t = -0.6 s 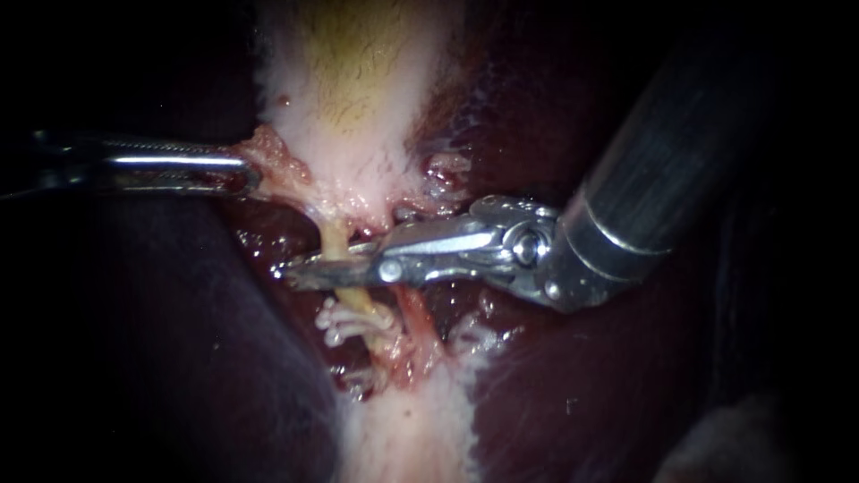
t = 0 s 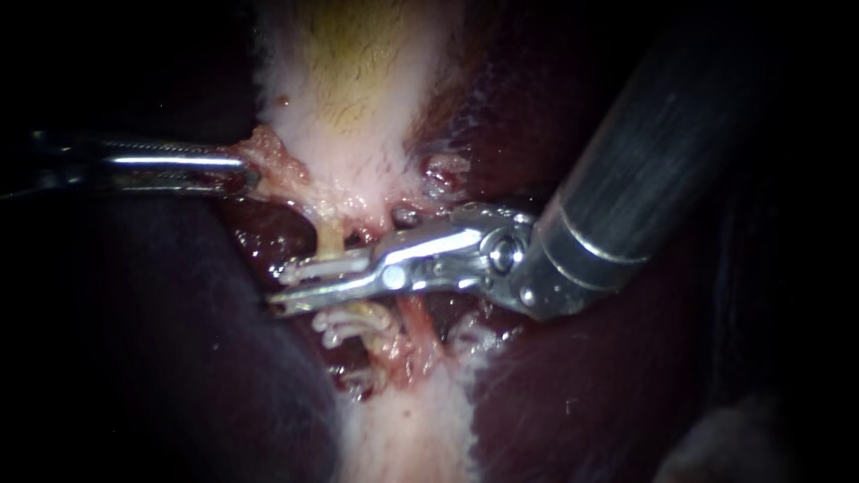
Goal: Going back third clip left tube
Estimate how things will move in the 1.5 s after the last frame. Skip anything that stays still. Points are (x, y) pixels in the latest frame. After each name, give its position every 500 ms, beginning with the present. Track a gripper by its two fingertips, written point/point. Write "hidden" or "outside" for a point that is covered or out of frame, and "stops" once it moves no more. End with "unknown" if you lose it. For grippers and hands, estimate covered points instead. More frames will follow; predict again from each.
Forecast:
white surgical clip: (326, 267) (342, 258) (336, 250) (336, 250)
right gripper: (270, 298)/(274, 311) (299, 294)/(294, 303) (365, 240)/(338, 302) (479, 215)/(476, 286)

